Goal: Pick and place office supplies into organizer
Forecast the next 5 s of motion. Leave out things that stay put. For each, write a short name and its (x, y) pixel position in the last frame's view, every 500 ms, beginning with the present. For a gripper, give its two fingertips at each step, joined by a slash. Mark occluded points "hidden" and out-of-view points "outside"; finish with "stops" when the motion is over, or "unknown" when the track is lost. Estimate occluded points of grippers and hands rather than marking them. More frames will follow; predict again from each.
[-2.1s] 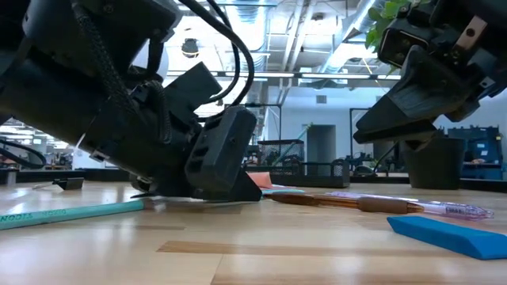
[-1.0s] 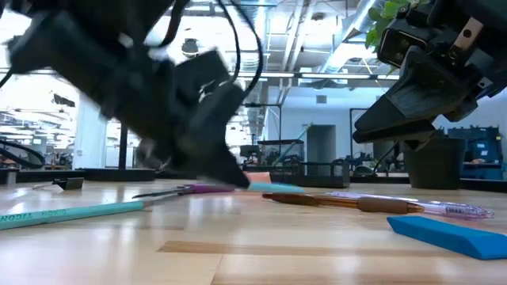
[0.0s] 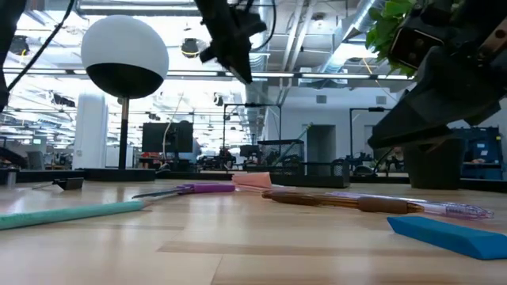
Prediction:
light blue pen: (251, 85) (254, 108) (255, 104) (261, 112) (266, 134) (274, 146) (281, 157) stops
light purple pen: (410, 205) (410, 205) (410, 205) (410, 205) (410, 205) (410, 205) (410, 205) (410, 205) (409, 204) (412, 199) (421, 196)
robot's left gripper: (248, 85)/(250, 85) (251, 113)/(252, 113) (245, 96)/(246, 96) (255, 114)/(256, 114) (258, 127)/(260, 127) (273, 120)/(276, 120) (280, 77)/(282, 76) (272, 39)/(272, 39) (256, 22)/(256, 22) (255, 22)/(256, 22) (257, 9)/(258, 9)
robot's right gripper: (370, 144)/(366, 152) (358, 153)/(356, 159) (348, 155)/(347, 161) (345, 150)/(345, 156) (346, 151)/(346, 158) (346, 151)/(346, 158) (363, 158)/(362, 163) (393, 173)/(390, 177) (409, 220)/(410, 215) (438, 205)/(440, 198) (450, 93)/(448, 96)

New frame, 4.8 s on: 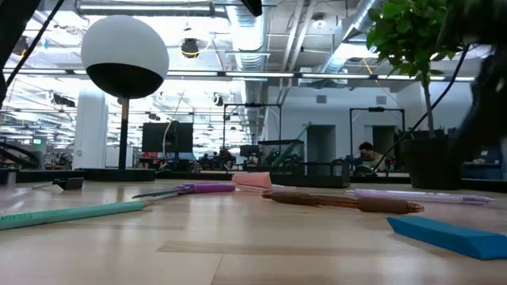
light purple pen: (421, 196) (421, 196) (421, 196) (421, 196) (420, 196) (419, 196) (418, 196) (411, 188) (378, 150) (340, 110) (301, 70)
robot's left gripper: (257, 15)/(257, 15) outside outside outside (247, 1)/outside (239, 17)/(239, 16) (237, 16)/(236, 14) (236, 20)/(236, 18) (235, 28)/(235, 27) stops
robot's right gripper: (450, 159)/(450, 156) (481, 111)/(475, 118) (463, 185)/(460, 186) (465, 158)/(459, 161) (463, 180)/(459, 181) (435, 207)/(435, 207) (420, 215)/(420, 212) (414, 211)/(414, 210) (364, 139)/(365, 140) (307, 51)/(309, 52) (298, 75)/(300, 75)

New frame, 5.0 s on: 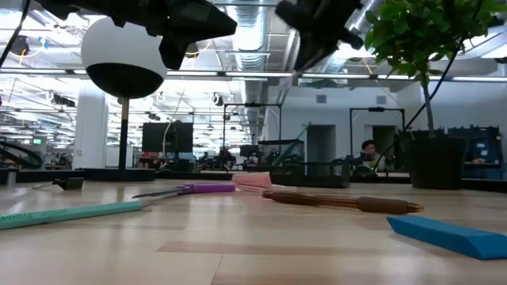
light purple pen: (301, 70) (291, 113) (292, 119) (293, 128) (292, 139) (289, 145) (287, 152) (285, 156) stops
robot's left gripper: (236, 28)/(236, 26) (233, 22)/(234, 20) (232, 18)/(232, 16) (230, 15)/(230, 13) (230, 15)/(230, 13) (229, 19)/(229, 17) (227, 31)/(227, 29) (227, 29)/(227, 27) (228, 27)/(228, 25) (227, 30)/(227, 28) (226, 31)/(226, 29)
robot's right gripper: (298, 75)/(300, 75) (289, 117)/(291, 117) (293, 121)/(295, 121) (294, 133)/(296, 133) (289, 136)/(296, 135) (278, 116)/(287, 115) (302, 15)/(310, 19) (385, 68)/(390, 75) (374, 114)/(376, 119) (388, 129)/(388, 136) (357, 168)/(361, 172)

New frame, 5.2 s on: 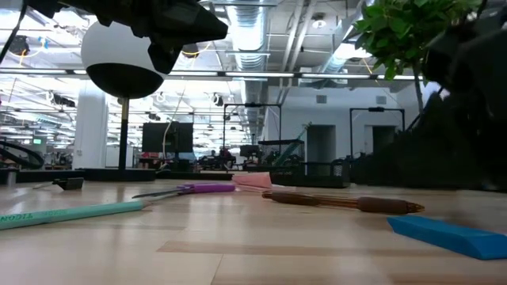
brown pen: (343, 202) (334, 203) (334, 202) (335, 202) (339, 67) (326, 17) (309, 63) (305, 95) (300, 115) (290, 106) (306, 118)
robot's right gripper: (348, 188)/(353, 190) (334, 225)/(341, 223) (346, 246)/(352, 241) (356, 237)/(358, 236) (330, 71)/(331, 74) (316, 22)/(318, 24) (299, 68)/(300, 70) (301, 97)/(303, 99) (296, 131)/(298, 133) (288, 109)/(290, 111) (302, 120)/(305, 122)

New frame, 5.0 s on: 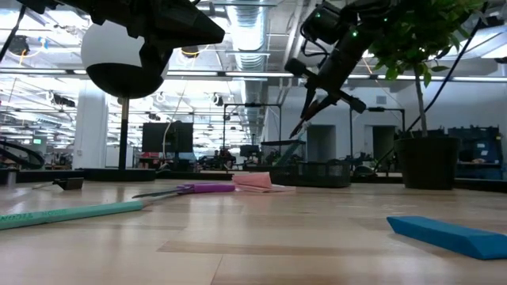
light blue pen: (283, 158) (283, 158) (283, 158) (283, 158) (283, 158) (288, 157) (307, 156) (328, 154) (334, 154) stops
light purple pen: (286, 157) (286, 157) (286, 157) (286, 157) (286, 157) (291, 156) (311, 155) (332, 153) (338, 153) stops
brown pen: (306, 118) (297, 135) (289, 151) (288, 154) (288, 154) (293, 153) (312, 152) (333, 151) (339, 150) stops
black mesh organizer: (299, 167) (299, 167) (299, 167) (299, 167) (300, 167) (307, 167) (329, 167) (356, 168) (364, 169) stops
robot's left gripper: (223, 37)/(223, 35) (223, 38)/(223, 36) (222, 38)/(223, 36) (221, 43)/(222, 41) (222, 43)/(222, 41) (220, 47)/(221, 45) (220, 47)/(221, 45) (220, 47)/(221, 45) (218, 50)/(218, 48) (196, 66)/(196, 64) (188, 102)/(189, 99)
robot's right gripper: (302, 120)/(305, 122) (299, 121)/(304, 125) (295, 116)/(299, 120) (305, 121)/(307, 122) (325, 158)/(325, 158) (329, 173)/(329, 173) (356, 171)/(356, 171) (426, 172)/(426, 172) (392, 68)/(392, 68) (425, 12)/(424, 14) (424, 20)/(423, 22)

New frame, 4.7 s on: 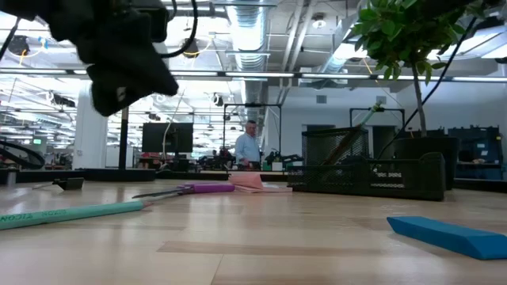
robot's left gripper: (176, 93)/(177, 90) (185, 108)/(186, 104) (176, 95)/(181, 67) (63, 46)/outside outside outside outside outside outside outside outside
robot's right gripper: (424, 17)/(423, 20) (425, 19)/(424, 22) (421, 16)/(420, 19) (417, 14)/(416, 17) (414, 12)/(413, 15) (413, 13)/(413, 16) (407, 13)/(407, 16) stops

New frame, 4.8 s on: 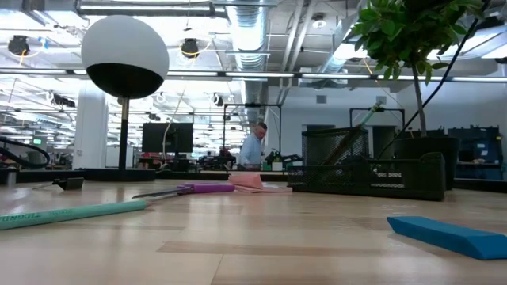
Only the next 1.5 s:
mint green pencil: (76, 213) (82, 211) (89, 210) (95, 208)

